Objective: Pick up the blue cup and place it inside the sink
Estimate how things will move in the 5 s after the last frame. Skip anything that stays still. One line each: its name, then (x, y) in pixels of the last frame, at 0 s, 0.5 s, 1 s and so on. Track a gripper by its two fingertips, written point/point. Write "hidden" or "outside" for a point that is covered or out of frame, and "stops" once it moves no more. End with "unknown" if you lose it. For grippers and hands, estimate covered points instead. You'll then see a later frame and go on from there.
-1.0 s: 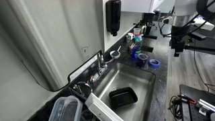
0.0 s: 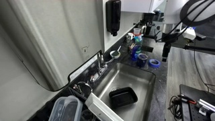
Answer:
dark blue cup: (142, 60) (142, 60) (142, 60) (142, 60) (142, 60) (141, 60) (140, 60) (135, 57) (132, 63) (131, 69) (131, 74)
gripper: (166, 54)/(164, 60) (152, 59)/(145, 63) (149, 60)/(140, 61) (149, 61)/(140, 61) (148, 61)/(139, 62) (146, 62)/(140, 62) (143, 62)/(141, 62) (139, 60)/(138, 60) (138, 64)/(137, 64) (139, 70)/(138, 71) (137, 75)/(136, 76)

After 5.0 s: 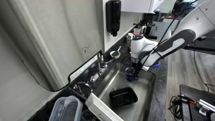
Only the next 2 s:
dark blue cup: (131, 74) (127, 74) (125, 77) stops
gripper: (137, 75)/(136, 76) (133, 75)/(132, 76) (131, 77)/(130, 78) (130, 76)/(128, 79) (138, 69)/(134, 75)

